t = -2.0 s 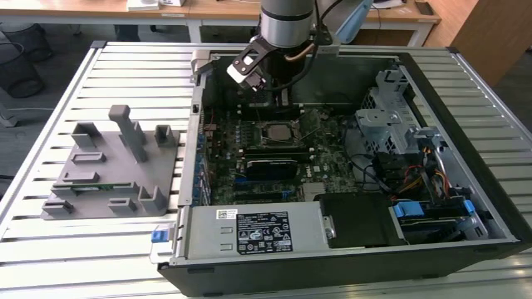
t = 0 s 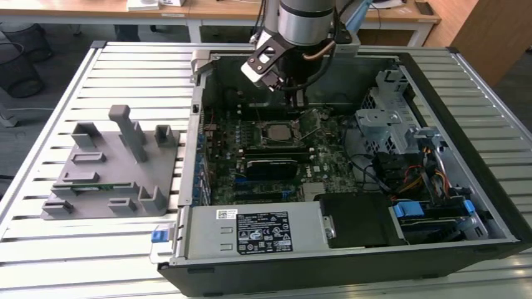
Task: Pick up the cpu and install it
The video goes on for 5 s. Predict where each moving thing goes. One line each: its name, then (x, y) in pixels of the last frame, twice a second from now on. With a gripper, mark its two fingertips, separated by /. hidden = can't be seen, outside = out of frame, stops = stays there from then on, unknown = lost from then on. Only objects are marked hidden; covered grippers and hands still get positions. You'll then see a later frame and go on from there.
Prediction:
gripper: (289, 121)/(289, 121) (291, 118)/(291, 118) (293, 118)/(293, 118) (301, 118)/(301, 118) (305, 117)/(304, 117) (307, 117)/(307, 117) (310, 118)/(310, 117) (313, 117)/(313, 117) (314, 117)/(313, 117) (317, 117)/(317, 117) (320, 116)/(320, 116)

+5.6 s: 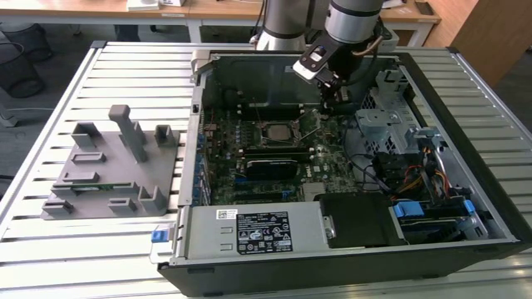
metal CPU socket load plate: (309, 124) (309, 124) (309, 124) (309, 124) (304, 123) (300, 123) (295, 122) (290, 121) (278, 131) stops
gripper: (323, 117)/(323, 116) (325, 117)/(325, 117) (324, 120)/(324, 120) (323, 121)/(323, 121) (319, 120)/(319, 119) (314, 118)/(314, 118) (307, 118)/(307, 118) (301, 119)/(301, 119) (296, 120)/(296, 120) (289, 123)/(289, 123) (283, 124)/(283, 123)

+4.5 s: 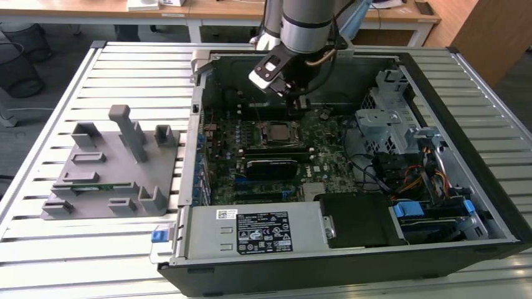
gripper: (289, 123)/(289, 123) (283, 124)/(283, 123) (278, 124)/(278, 124) (272, 125)/(272, 125) (269, 128)/(269, 128) (268, 131)/(268, 130) (268, 132)/(268, 132) (268, 134)/(268, 133) (268, 135)/(268, 135) (270, 135)/(270, 135) (272, 129)/(271, 128)

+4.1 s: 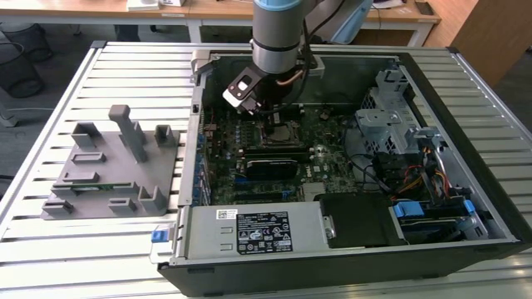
gripper: (268, 135)/(268, 135) (270, 135)/(270, 135) (272, 129)/(272, 128) (275, 129)/(275, 128) (277, 129)/(277, 128) (280, 129)/(280, 128) (281, 129)/(281, 128) (281, 127)/(281, 127) (282, 123)/(282, 123) (282, 117)/(282, 117) (283, 113)/(283, 112)

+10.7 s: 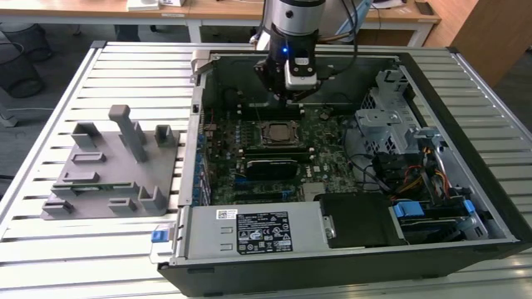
gripper: (282, 113)/(282, 113) (282, 114)/(282, 113) (282, 114)/(282, 114) (282, 114)/(282, 114) (282, 113)/(281, 113) (281, 112)/(281, 112) (280, 113)/(280, 113) (272, 113)/(272, 113) (270, 113)/(269, 113) (262, 114)/(262, 114) (257, 114)/(257, 114)

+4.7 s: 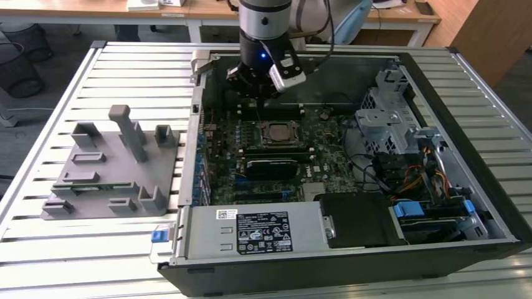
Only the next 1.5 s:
gripper: (259, 114)/(259, 114) (255, 114)/(255, 114) (251, 113)/(251, 113) (249, 111)/(248, 111)

